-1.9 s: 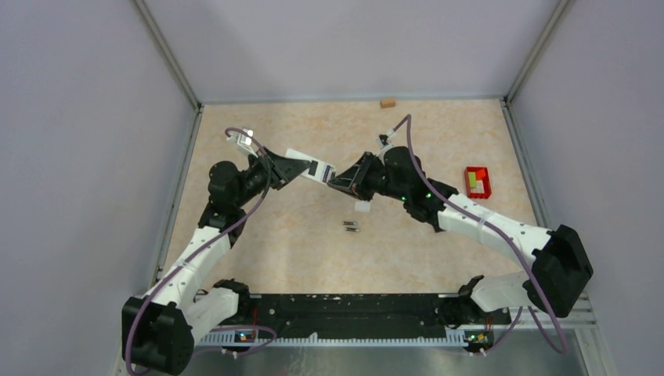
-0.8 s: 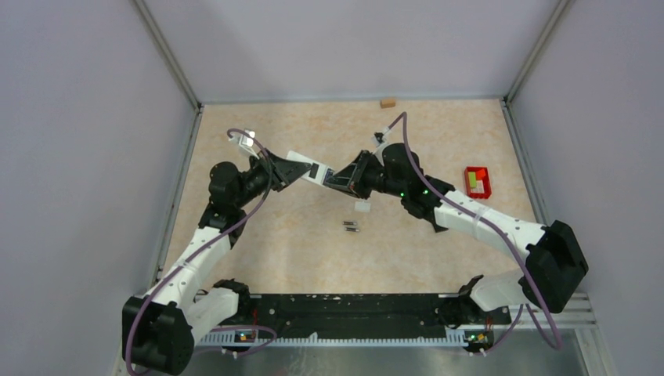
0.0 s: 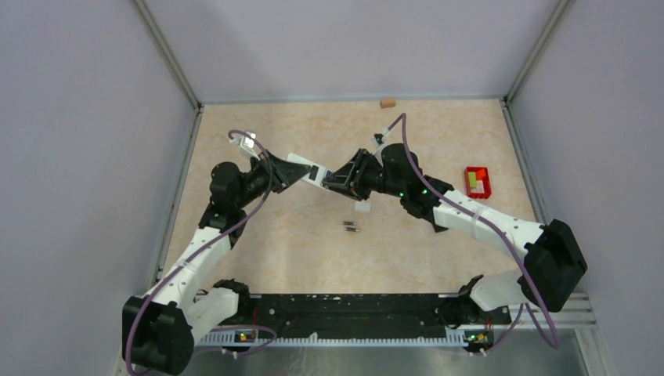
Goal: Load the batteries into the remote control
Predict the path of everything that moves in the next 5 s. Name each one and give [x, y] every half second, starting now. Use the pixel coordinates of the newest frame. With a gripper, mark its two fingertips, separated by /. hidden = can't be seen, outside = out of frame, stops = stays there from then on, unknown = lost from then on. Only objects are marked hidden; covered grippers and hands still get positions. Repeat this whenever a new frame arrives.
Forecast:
white remote control with red face: [311, 171] [312, 176] [315, 180] [319, 189] [320, 196] [320, 202] stops
robot's left gripper: [308, 168]/[310, 166] [308, 173]/[310, 171] [313, 176]/[315, 174] [318, 184]/[320, 183] [320, 195]/[321, 193] [319, 197]/[321, 196] stops
robot's right gripper: [324, 180]/[329, 186] [324, 180]/[331, 187] [340, 172]/[354, 180] [333, 203]/[350, 188] [327, 219]/[338, 201] [325, 226]/[335, 210] [325, 225]/[334, 211] [324, 225]/[333, 211] [325, 224]/[332, 212] stops

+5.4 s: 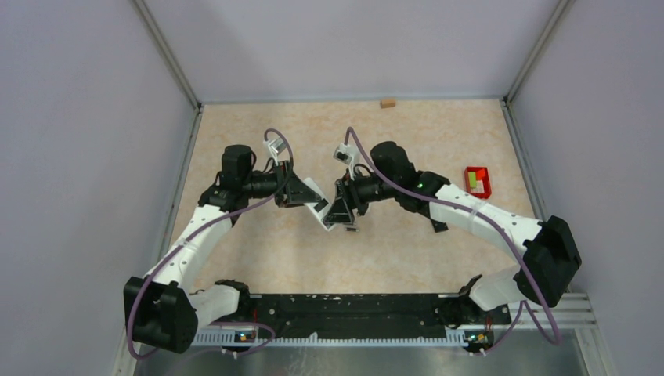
white remote control with red face: [320, 204] [319, 202] [320, 204] [319, 198] [308, 192] [295, 186] [282, 181] [278, 179] [285, 171] [301, 158] [301, 155]
white battery cover: hidden hidden hidden [362, 206] hidden hidden hidden hidden hidden [320, 157] [318, 153]
robot's left gripper: [319, 199]/[321, 198] [319, 198]/[320, 196] [319, 198]/[320, 197] [316, 194]/[318, 193] [295, 178]/[299, 176] [284, 179]/[288, 177] [282, 178]/[286, 176] [274, 175]/[278, 174] [289, 167]/[292, 165] [298, 154]/[299, 151] [299, 151]/[299, 148]
robot's right gripper: [324, 220]/[331, 210] [323, 224]/[331, 213] [326, 221]/[330, 216] [335, 210]/[348, 198] [365, 215]/[373, 209] [355, 214]/[361, 207] [357, 213]/[360, 209] [360, 209]/[361, 209] [338, 171]/[339, 171] [320, 153]/[320, 154] [319, 151]/[319, 151]

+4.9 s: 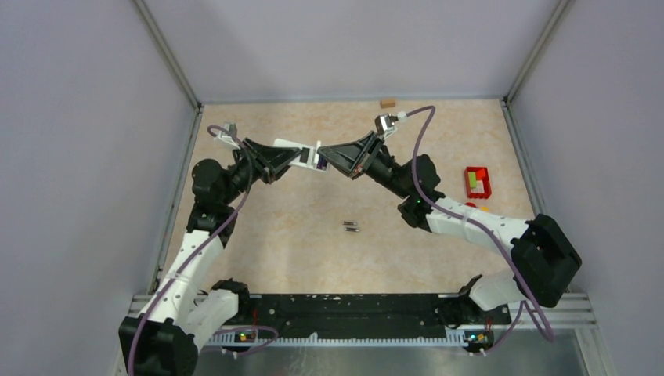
robot's left gripper: [299, 151]/[299, 148] [299, 151]/[299, 148] [299, 151]/[299, 148] [299, 150]/[298, 147] [299, 150]/[299, 147] [298, 149]/[297, 146] [299, 149]/[298, 146] [299, 149]/[298, 146] [300, 151]/[299, 148] [296, 147]/[295, 144] [294, 138]/[294, 136]
robot's right gripper: [318, 149]/[318, 149] [322, 151]/[322, 151] [327, 153]/[326, 154] [330, 152]/[330, 152] [329, 153]/[329, 154] [329, 154]/[329, 156] [333, 155]/[332, 159] [330, 155]/[331, 163] [325, 156]/[326, 158] [318, 150]/[319, 152] [312, 142]/[314, 143]

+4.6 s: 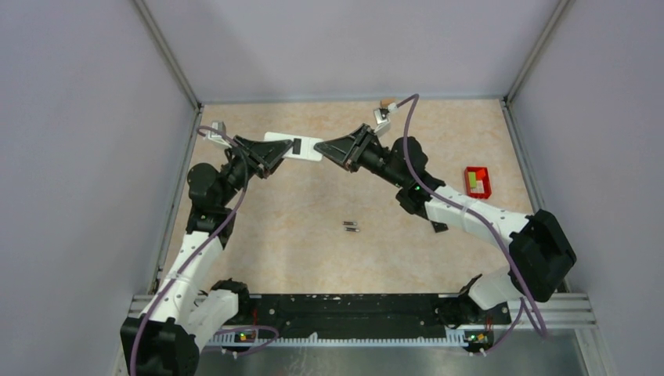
white remote control with red face: [294, 146] [305, 157] [314, 175] [316, 187] [313, 187] [313, 188] [310, 185] [341, 144] hidden hidden [386, 169]
white battery cover: [314, 150] [323, 166] [329, 187] [329, 202] [325, 203] [325, 205] [322, 202] hidden hidden hidden hidden
robot's left gripper: [294, 144]/[293, 142] [296, 141]/[297, 139] [314, 167]/[316, 167] [318, 185]/[318, 187] [315, 182]/[316, 184] [316, 181]/[317, 183] [315, 182]/[317, 186] [288, 163]/[308, 165] [278, 167]/[301, 164] [283, 169]/[305, 167] [284, 169]/[306, 168]
robot's right gripper: [315, 147]/[316, 149] [313, 145]/[317, 146] [324, 193]/[332, 179] [330, 206]/[330, 196] [323, 199]/[323, 196] [321, 200]/[321, 194] [318, 203]/[317, 200] [342, 159]/[345, 157] [384, 164]/[388, 163] [398, 171]/[401, 169] [392, 175]/[398, 172]

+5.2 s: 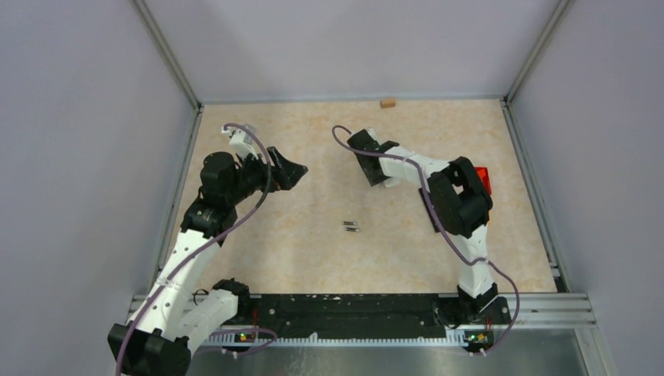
black remote control: [433, 209] [433, 209] [433, 209] [433, 209] [417, 194] [397, 180] [360, 173] [340, 173] [334, 176] [332, 177] [331, 169]
robot's left gripper: [284, 169]/[306, 168] [281, 169]/[305, 169] [283, 170]/[306, 171] [283, 170]/[306, 171] [292, 169]/[312, 172] [306, 172]/[321, 170] [323, 167]/[328, 168] [338, 168]/[338, 170] [339, 165]/[341, 164] [338, 166]/[340, 165] [333, 168]/[340, 167]
robot's right gripper: [381, 180]/[393, 173] [388, 179]/[411, 175] [420, 211]/[444, 213] [425, 214]/[444, 216] [428, 214]/[439, 216] [392, 186]/[399, 189] [346, 184]/[346, 186] [342, 182]/[340, 183] [337, 186]/[335, 187] [334, 186]/[334, 187] [332, 179]/[333, 180]

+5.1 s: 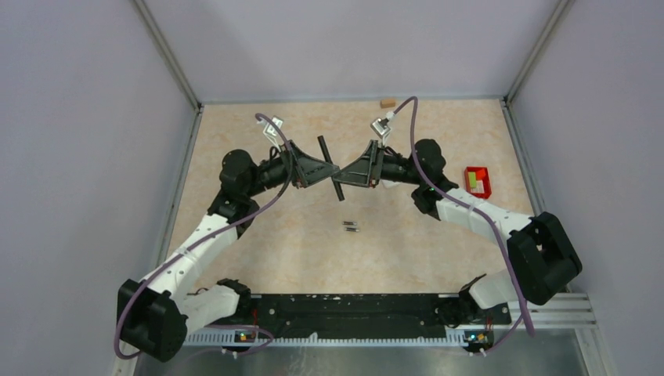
black remote control: [331, 168] [327, 168] [319, 163] [317, 166] [318, 168] [326, 163] [341, 150] [333, 154] [332, 161] [330, 184] [328, 193]
robot's left gripper: [332, 167]/[339, 167] [333, 163]/[336, 162] [324, 157]/[331, 160] [321, 155]/[329, 163] [323, 160]/[331, 168] [320, 157]/[337, 170] [330, 156]/[337, 158] [336, 156]/[335, 157] [336, 164]/[336, 164] [332, 187]/[332, 188] [331, 195]/[331, 198]
robot's right gripper: [332, 177]/[333, 178] [330, 181]/[330, 181] [332, 181]/[342, 178] [321, 135]/[339, 128] [312, 150]/[327, 145] [316, 145]/[321, 143] [350, 126]/[354, 126] [346, 125]/[347, 125] [339, 135]/[347, 132] [339, 169]/[348, 148] [336, 184]/[336, 182]

